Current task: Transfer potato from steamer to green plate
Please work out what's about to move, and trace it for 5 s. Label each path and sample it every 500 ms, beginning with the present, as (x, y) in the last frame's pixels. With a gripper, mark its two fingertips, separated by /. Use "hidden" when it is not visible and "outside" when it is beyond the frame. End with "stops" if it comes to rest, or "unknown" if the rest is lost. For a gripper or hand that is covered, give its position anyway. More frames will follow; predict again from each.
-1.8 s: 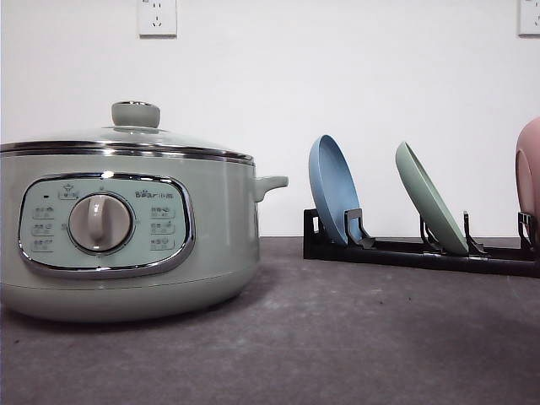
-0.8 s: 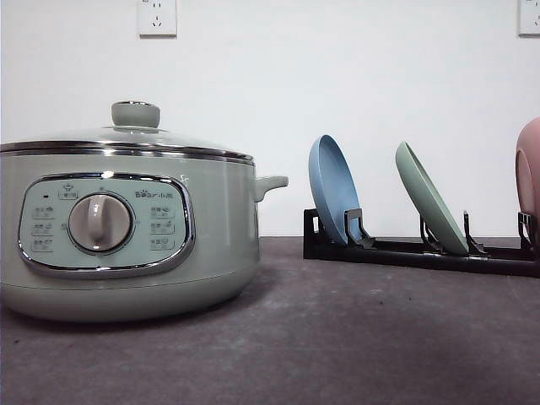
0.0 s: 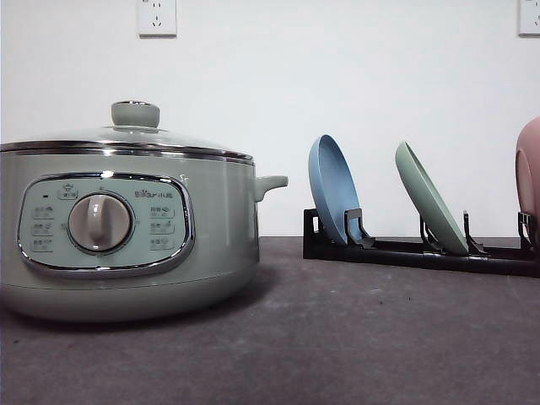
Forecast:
green plate: (432, 198) (432, 198) (432, 198) (432, 198) (432, 198) (432, 198) (432, 198) (429, 168) (447, 73) (441, 111) (437, 206)
robot's left gripper: (14, 1)/(14, 1) (1, 19)/outside (1, 19)/outside (1, 19)/outside outside outside stops
robot's right gripper: outside outside outside outside/(471, 10) (392, 89)/(423, 104) (380, 155)/(401, 162) (389, 161)/(389, 161) (390, 131)/(390, 131) (400, 25)/(400, 25) (387, 34)/(388, 35) (372, 195)/(372, 195)

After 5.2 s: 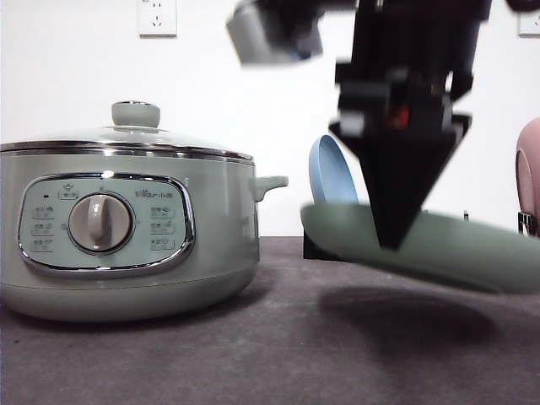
green plate: (435, 247) (427, 306) (429, 321) stops
robot's left gripper: outside outside outside outside outside (11, 29)/outside (98, 26)/outside (148, 113)/(185, 99) (153, 150)/(190, 140) (153, 155)/(188, 147) (157, 155)/(178, 150)
robot's right gripper: (375, 249)/(375, 248) (371, 350)/(376, 342) (364, 357)/(381, 333) (273, 34)/(297, 48) outside outside outside stops

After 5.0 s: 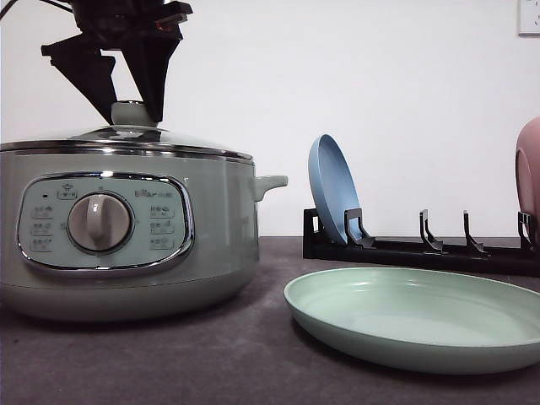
glass steamer lid: (127, 137) (127, 137) (116, 114) (27, 71) (2, 71) stops
robot's left gripper: (157, 155)/(178, 150) (167, 151)/(167, 151) (152, 113)/(152, 113) (56, 71)/(56, 71) (0, 73)/(0, 73) outside outside stops
robot's right gripper: outside outside outside outside outside outside/(243, 36) (120, 76)/(160, 100) (96, 153)/(140, 165) (94, 194)/(139, 201) (99, 217)/(144, 221) (111, 228)/(132, 229)

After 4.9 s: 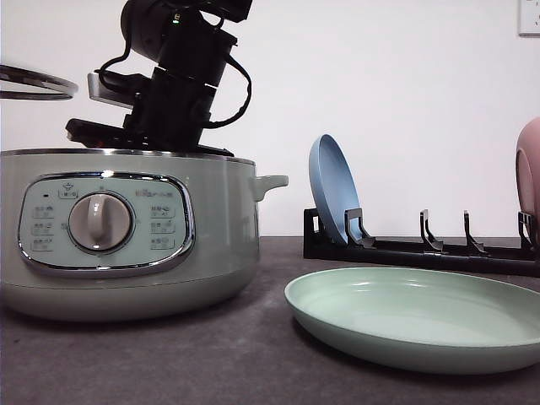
glass steamer lid: (0, 73) (0, 73) (8, 68) (31, 62) (62, 56) (72, 53) (83, 51) (98, 58) (118, 106) (124, 129) (125, 132)
brown potato: hidden hidden hidden (349, 28) (400, 102) (408, 181) (415, 260) (418, 291) stops
robot's left gripper: outside outside (11, 72)/(12, 72) (66, 66)/(66, 66) (106, 59)/(106, 59) (113, 57)/(113, 57) (117, 56)/(117, 56) (131, 54)/(132, 54) (160, 111)/(160, 111) (167, 137)/(167, 137) (169, 145)/(169, 145)
robot's right gripper: (109, 228)/(134, 229) (120, 188)/(141, 191) (212, 9)/(228, 18) (326, 18)/(341, 24) (379, 140)/(396, 147) (390, 243)/(411, 250) (378, 285)/(426, 297) (366, 239)/(425, 257) (363, 81)/(414, 106) (372, 72)/(424, 97) (373, 73)/(425, 98)

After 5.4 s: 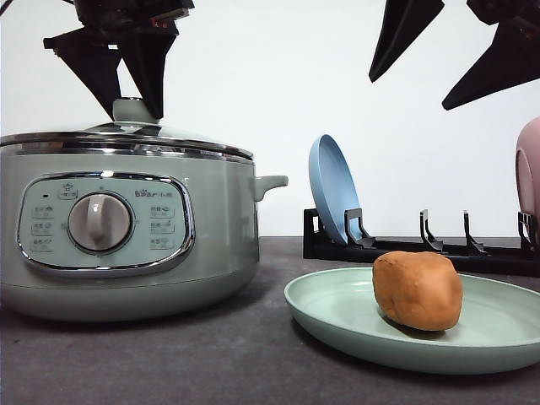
robot's left gripper: (169, 146)/(169, 146) (163, 150)/(173, 148) (157, 146)/(188, 139) (150, 51)/(181, 33) outside outside outside outside outside outside outside
robot's right gripper: (373, 73)/(425, 98) (375, 76)/(427, 101) (374, 78)/(427, 103) (357, 72)/(406, 108) (356, 74)/(405, 123) (392, 109)/(392, 109) stops

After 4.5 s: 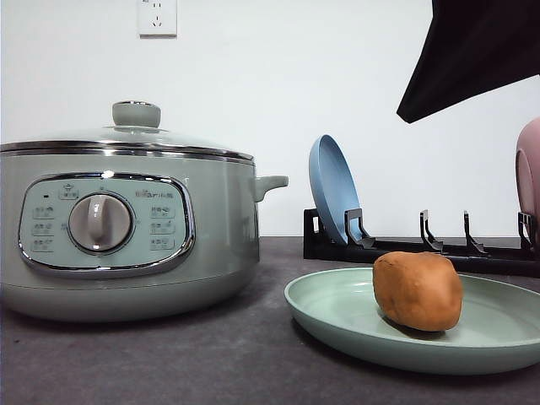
robot's right gripper: (392, 109)/(392, 109) (392, 110)/(392, 110) (392, 109)/(392, 109) (392, 110)/(392, 110) (392, 110)/(392, 110) (418, 49)/(418, 49) outside outside outside outside outside

